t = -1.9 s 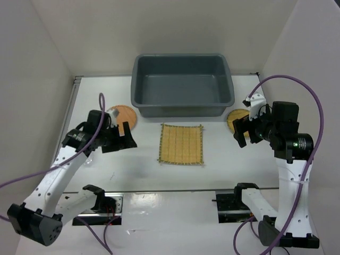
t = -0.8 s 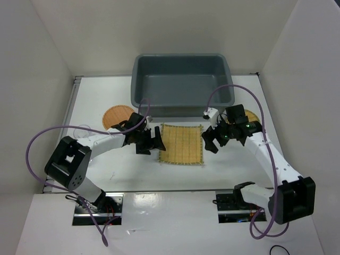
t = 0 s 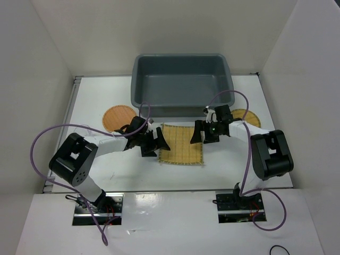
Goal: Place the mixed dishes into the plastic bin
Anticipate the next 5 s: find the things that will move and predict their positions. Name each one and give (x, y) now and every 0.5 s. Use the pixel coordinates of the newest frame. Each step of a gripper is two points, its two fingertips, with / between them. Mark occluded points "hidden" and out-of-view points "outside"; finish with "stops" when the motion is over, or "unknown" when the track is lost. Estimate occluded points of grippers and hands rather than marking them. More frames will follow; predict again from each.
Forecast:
square bamboo tray: (181, 145) (183, 145) (184, 147) (185, 145) (195, 132) (201, 127) (195, 76) (193, 82) (195, 91) (194, 95) (192, 95)
robot's left gripper: (157, 155)/(169, 149) (165, 156)/(177, 150) (170, 159)/(182, 153) (170, 162)/(180, 159) (183, 139)/(189, 138) (187, 136)/(188, 136) (183, 83)/(183, 83) (184, 89)/(184, 89) (185, 99)/(186, 97) (182, 101)/(189, 90) (154, 75)/(169, 69)
robot's right gripper: (191, 142)/(203, 142) (190, 139)/(200, 140) (192, 143)/(195, 143) (195, 145)/(199, 143) (209, 125)/(212, 124) (208, 127)/(210, 125) (228, 110)/(236, 110) (237, 117)/(248, 117) (240, 118)/(253, 119) (241, 118)/(256, 121) (249, 123)/(263, 129)

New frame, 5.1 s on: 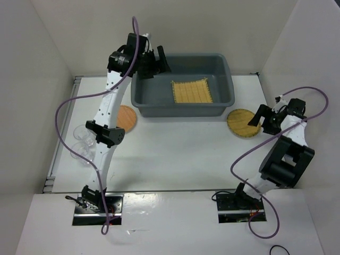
round yellow bamboo plate: (243, 123) (243, 123) (240, 121) (237, 124) (228, 110) (211, 79) (197, 77) (194, 85) (195, 90) (199, 90) (199, 90)
robot's left gripper: (154, 77)/(171, 72) (149, 98)/(168, 97) (138, 130)/(155, 124) (137, 136)/(153, 127) (140, 132)/(156, 124) (136, 130)/(152, 123) (125, 138)/(139, 128) (121, 142)/(136, 131) (113, 131)/(126, 118) (112, 136)/(118, 121) (117, 130)/(121, 115)
robot's right gripper: (249, 124)/(263, 131) (247, 130)/(258, 138) (248, 122)/(253, 128) (245, 124)/(245, 124) (262, 121)/(262, 121) (246, 52)/(247, 51) (198, 79)/(198, 79) (200, 83)/(204, 82) (199, 91)/(211, 88) (231, 99)/(248, 96) (233, 120)/(250, 119)

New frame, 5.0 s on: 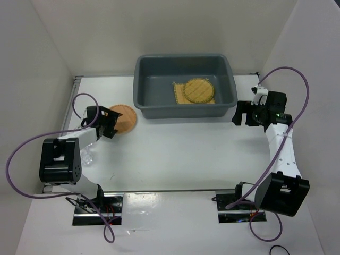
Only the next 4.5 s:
round orange woven plate: (120, 119) (120, 119) (121, 119) (122, 114) (123, 106) (118, 104) (113, 96) (113, 70) (141, 57) (172, 65)
robot's left gripper: (116, 130)/(121, 115) (118, 126)/(123, 110) (121, 145)/(125, 129) (126, 128)/(128, 113) (124, 119)/(124, 119) (116, 113)/(116, 113) (112, 106)/(112, 106) (107, 78)/(107, 78) (134, 68)/(134, 68) (168, 76)/(168, 76)

